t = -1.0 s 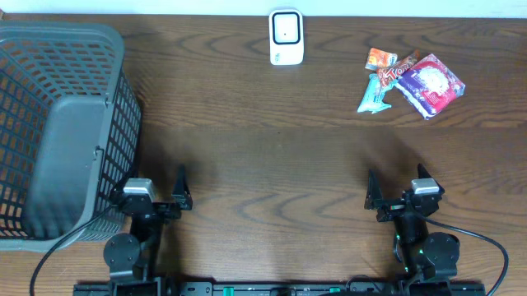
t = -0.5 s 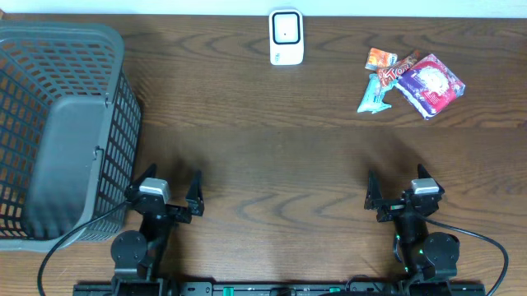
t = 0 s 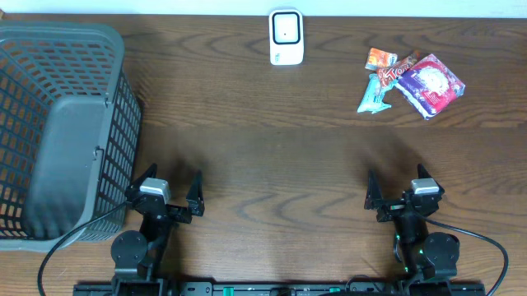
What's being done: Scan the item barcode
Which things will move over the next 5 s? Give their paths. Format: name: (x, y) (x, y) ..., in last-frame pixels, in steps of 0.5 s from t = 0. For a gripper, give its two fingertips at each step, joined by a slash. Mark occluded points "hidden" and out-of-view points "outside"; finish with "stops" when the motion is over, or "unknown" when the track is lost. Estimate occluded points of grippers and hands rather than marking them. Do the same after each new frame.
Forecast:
robot's left gripper: (157, 166)/(198, 173) (150, 167)/(193, 171) (136, 169)/(180, 168) (135, 169)/(180, 168) (136, 169)/(180, 168) (136, 169)/(180, 168) (142, 173)/(184, 173) (141, 174)/(183, 173) (135, 169)/(179, 169) stops

